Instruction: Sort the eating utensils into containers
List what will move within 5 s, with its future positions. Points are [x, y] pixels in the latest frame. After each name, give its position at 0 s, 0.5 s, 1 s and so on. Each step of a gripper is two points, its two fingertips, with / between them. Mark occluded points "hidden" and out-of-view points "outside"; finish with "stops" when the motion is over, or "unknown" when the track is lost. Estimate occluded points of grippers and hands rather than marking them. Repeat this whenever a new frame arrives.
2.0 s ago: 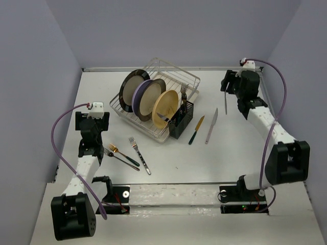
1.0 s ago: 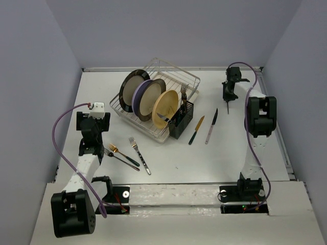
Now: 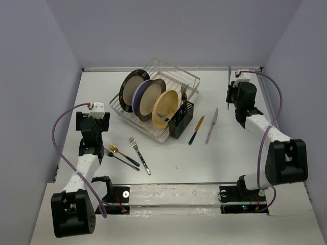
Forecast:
slim silver knife: [229, 88] [192, 98] [170, 107] [171, 112] [171, 115] [173, 114] stops
pink-handled knife: [212, 126] [212, 126] [212, 126] [212, 126] [212, 126] [212, 126] [212, 126] [207, 113] [200, 86] [175, 105] [174, 113]
robot's right gripper: [227, 90]/[227, 90] [190, 91]/[190, 91] [170, 104]/[170, 104] [172, 115]/[172, 115] [176, 110]/[186, 104] [211, 102]/[223, 104] [207, 127]/[215, 128] [211, 125]/[211, 125] [197, 88]/[197, 88] [172, 103]/[172, 103] [173, 114]/[174, 112]

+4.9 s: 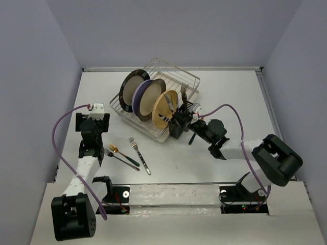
gold knife with green handle: [197, 130] [197, 130] [197, 130] [197, 130] [197, 130] [197, 130] [204, 134] [204, 92] [182, 103] [168, 114] [171, 116]
robot's right gripper: [173, 113]/[173, 113] [177, 108]/[187, 102] [197, 114]/[213, 116] [201, 126]/[215, 131] [195, 130]/[206, 134] [193, 132]/[201, 134] [203, 136]/[204, 136] [204, 97]/[205, 97] [173, 103]/[173, 102] [169, 115]/[170, 114] [173, 117]/[174, 117]

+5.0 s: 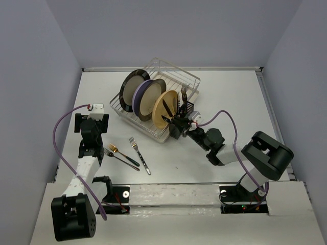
silver fork with riveted handle: [140, 156] [140, 156] [140, 156] [140, 156] [138, 155] [139, 153] [140, 151] [165, 115] [184, 93] [185, 96] [189, 101]
robot's left gripper: [80, 120]/[98, 120] [80, 120]/[98, 120] [79, 120]/[98, 120] [71, 125]/[90, 124] [72, 124]/[91, 124] [71, 122]/[91, 122] [72, 123]/[91, 122] [72, 122]/[91, 122] [77, 119]/[96, 119] [85, 116]/[104, 117] [85, 115]/[104, 117]
robot's right gripper: [173, 117]/[174, 117] [173, 118]/[179, 113] [170, 94]/[182, 86] [137, 145]/[142, 138] [137, 157]/[142, 150] [136, 157]/[140, 152] [139, 152]/[140, 151] [166, 90]/[167, 89] [182, 89]/[183, 88] [180, 94]/[182, 93] [180, 103]/[188, 97]

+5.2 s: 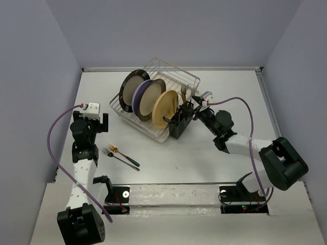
gold fork with green handle: [125, 155] [125, 155] [125, 155] [125, 155] [124, 155] [124, 155] [126, 153] [124, 135] [167, 94] [184, 88] [184, 98]
robot's left gripper: [85, 115]/[104, 117] [76, 119]/[95, 118] [63, 125]/[83, 121] [65, 123]/[85, 120] [66, 123]/[86, 120] [66, 123]/[86, 120] [66, 123]/[86, 120] [59, 118]/[80, 114] [59, 116]/[80, 112] [63, 120]/[84, 116] [64, 120]/[84, 117]
robot's right gripper: [179, 104]/[191, 96] [138, 103]/[149, 90] [127, 155]/[131, 145] [127, 157]/[131, 150] [125, 163]/[129, 156] [128, 160]/[131, 156] [130, 154]/[130, 154] [130, 141]/[130, 141] [180, 81]/[180, 81] [185, 89]/[185, 89] [184, 101]/[184, 101]

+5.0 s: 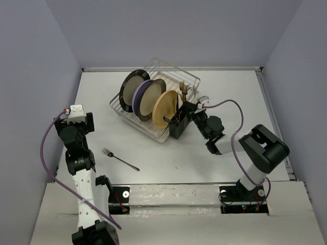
gold fork with green handle: [184, 99] [186, 103] [186, 103] [186, 103] [186, 103] [186, 103] [186, 103] hidden [186, 103] stops
slim dark metal fork: [121, 160] [121, 160] [121, 160] [121, 160] [121, 159] [122, 158] [130, 142] [175, 86] [188, 88] [187, 93] [185, 99]
robot's left gripper: [64, 120]/[84, 117] [64, 120]/[85, 117] [63, 122]/[83, 118] [55, 125]/[75, 120] [57, 124]/[77, 119] [56, 124]/[77, 118] [56, 124]/[76, 118] [56, 123]/[77, 118] stops
robot's right gripper: [184, 102]/[185, 102] [180, 107]/[190, 102] [135, 116]/[144, 105] [121, 169]/[125, 159] [115, 163]/[119, 156] [119, 159]/[119, 159] [116, 140]/[116, 140] [178, 81]/[178, 81] [187, 85]/[187, 85] [183, 92]/[183, 92] [181, 102]/[192, 98]

